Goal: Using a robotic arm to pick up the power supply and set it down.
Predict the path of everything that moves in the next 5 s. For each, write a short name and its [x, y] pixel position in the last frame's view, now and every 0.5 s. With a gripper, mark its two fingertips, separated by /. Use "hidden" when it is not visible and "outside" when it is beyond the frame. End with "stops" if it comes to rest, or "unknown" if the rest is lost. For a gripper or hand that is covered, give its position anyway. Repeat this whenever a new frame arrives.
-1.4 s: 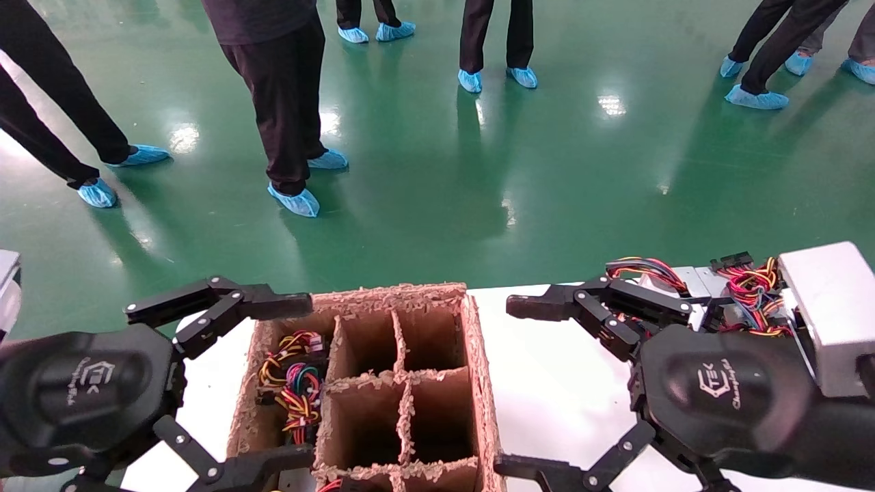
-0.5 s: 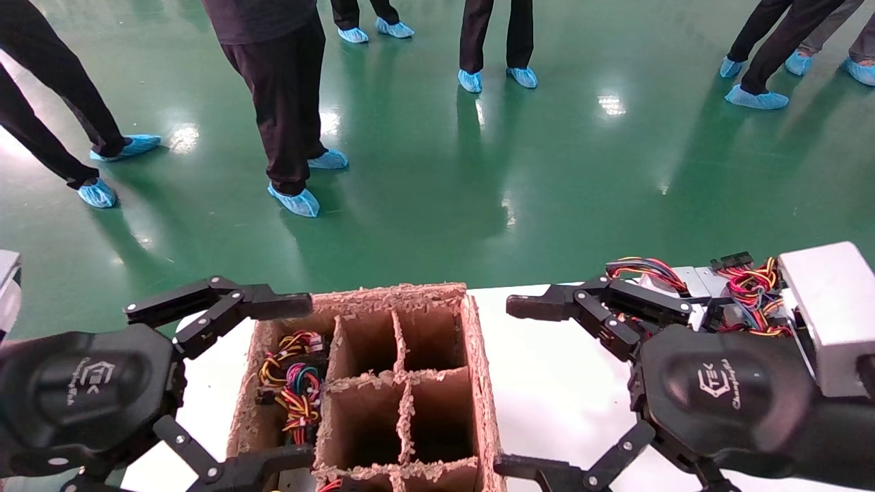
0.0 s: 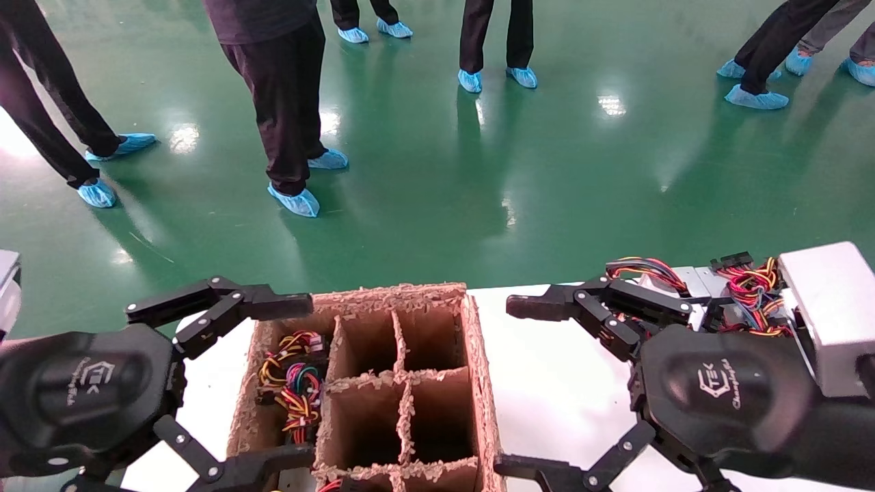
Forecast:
grey power supply with colored cables: [312, 488] [312, 488] [312, 488] [312, 488] [312, 488] [312, 488] [312, 488] [312, 488] [313, 488] [317, 484] [335, 458]
robot's left gripper: [310, 456]/[311, 311] [317, 444]/[317, 318] [331, 413]/[329, 339] [337, 385]/[336, 363] [337, 377]/[337, 370] stops
robot's right gripper: [522, 449]/[528, 326] [521, 449]/[527, 327] [494, 463]/[502, 348] outside/[444, 395] outside/[381, 459] outside outside outside outside outside/[341, 482] [359, 404]/[364, 386]

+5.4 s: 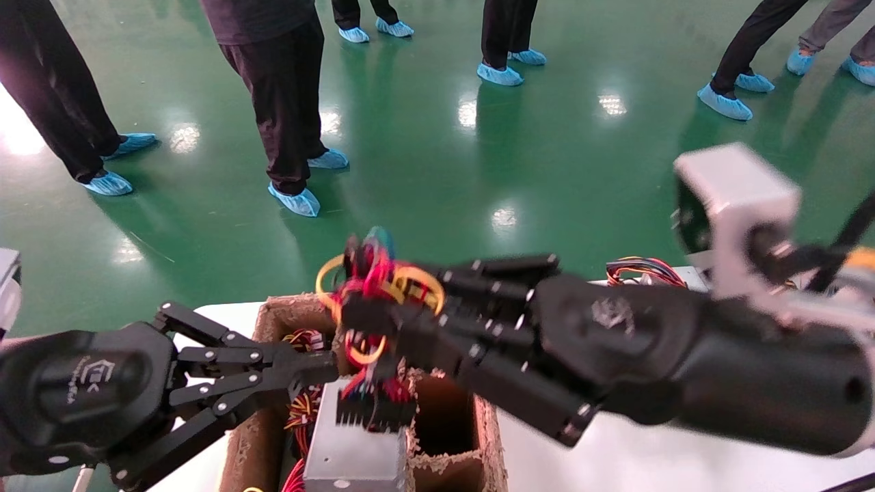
grey power supply with colored cables: [360, 417] [438, 334] [527, 258] [657, 225] [775, 255] [854, 326] [868, 412] [855, 424] [834, 410] [822, 397] [820, 393]
robot's right gripper: [383, 309]/[388, 293] [454, 184]/[458, 173] [578, 99]/[583, 94] [727, 92]/[733, 89] outside outside outside outside outside outside outside

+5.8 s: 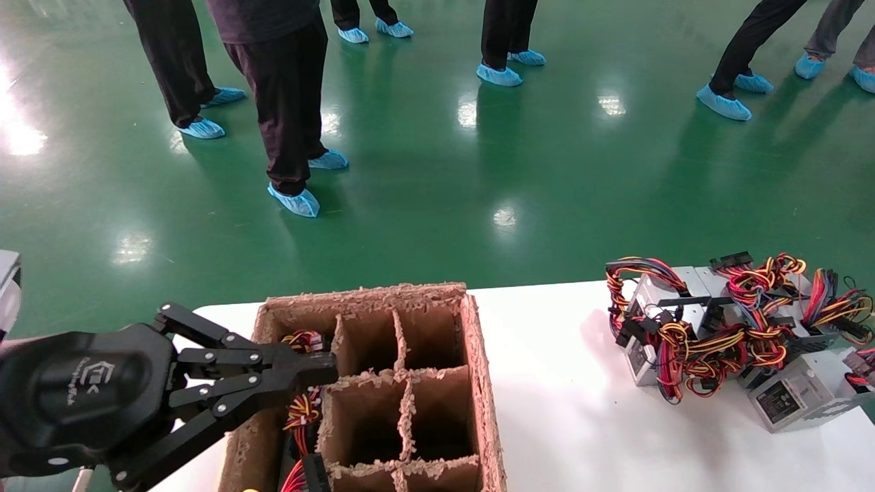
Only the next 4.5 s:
robot's left gripper: [337, 377]/[337, 370] [337, 377]/[337, 370] [337, 377]/[337, 370] [337, 377]/[337, 370] [337, 377]/[337, 370] [337, 377]/[337, 370] [337, 377]/[337, 370] [337, 381]/[336, 366] [334, 402]/[333, 348] [321, 436]/[320, 323]
robot's right gripper: outside outside outside [869, 306]/outside [870, 258]/outside [801, 217]/[855, 209] [691, 220]/[733, 194] [602, 266]/[634, 213] [538, 375]/[554, 279] [520, 470]/[522, 340]

